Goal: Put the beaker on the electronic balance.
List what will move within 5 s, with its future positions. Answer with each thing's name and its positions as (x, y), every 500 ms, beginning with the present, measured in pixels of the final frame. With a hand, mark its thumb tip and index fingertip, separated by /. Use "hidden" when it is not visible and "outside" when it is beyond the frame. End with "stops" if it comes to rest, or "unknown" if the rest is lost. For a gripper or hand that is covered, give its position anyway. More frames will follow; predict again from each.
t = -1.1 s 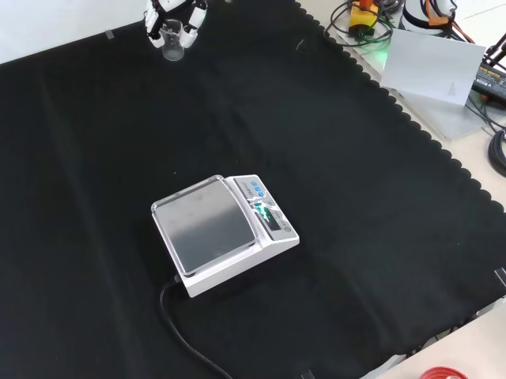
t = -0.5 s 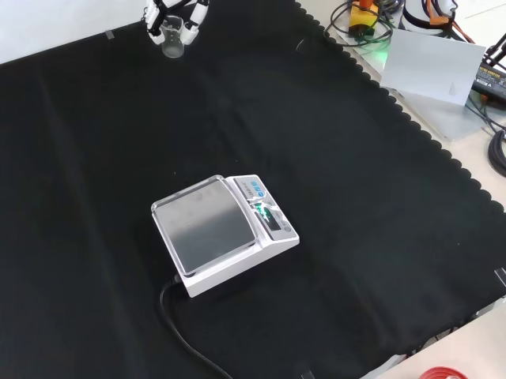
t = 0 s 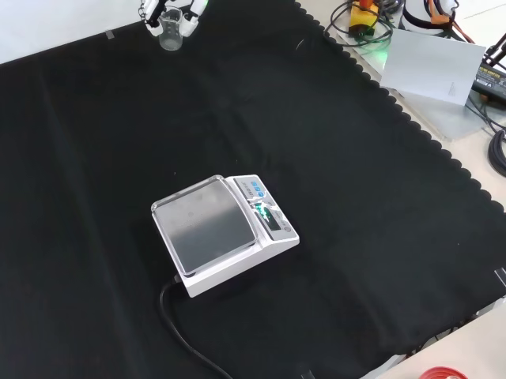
clear glass beaker: (170, 28) (170, 26) (172, 38) (176, 63) (186, 84) (195, 106) (206, 125) (213, 150) (210, 175) (205, 182) (204, 191)
white five-fingered robot hand: (183, 32)/(158, 32) (186, 30)/(159, 30) (188, 39)/(161, 42) (194, 65)/(166, 69) (204, 85)/(177, 92) (215, 105)/(188, 115) (227, 123)/(201, 136) (233, 148)/(208, 163) (230, 173)/(205, 189) (225, 180)/(199, 197) (223, 188)/(199, 206)

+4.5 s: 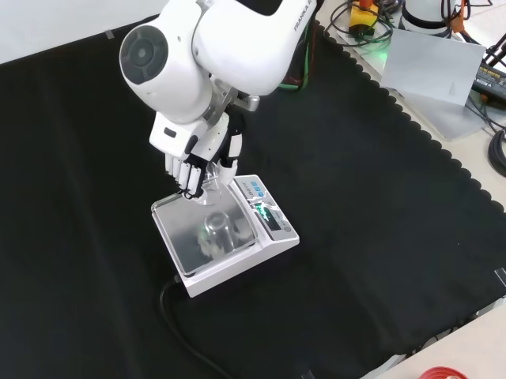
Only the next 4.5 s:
clear glass beaker: (205, 182) (204, 191) (204, 199) (203, 205) stops
white five-fingered robot hand: (225, 180)/(199, 197) (223, 188)/(199, 206) (222, 197)/(198, 215) (221, 204)/(198, 222) (223, 202)/(196, 222) (227, 199)/(184, 228) (231, 195)/(176, 226) (230, 182)/(173, 208) (223, 153)/(172, 173) (217, 128)/(172, 144)

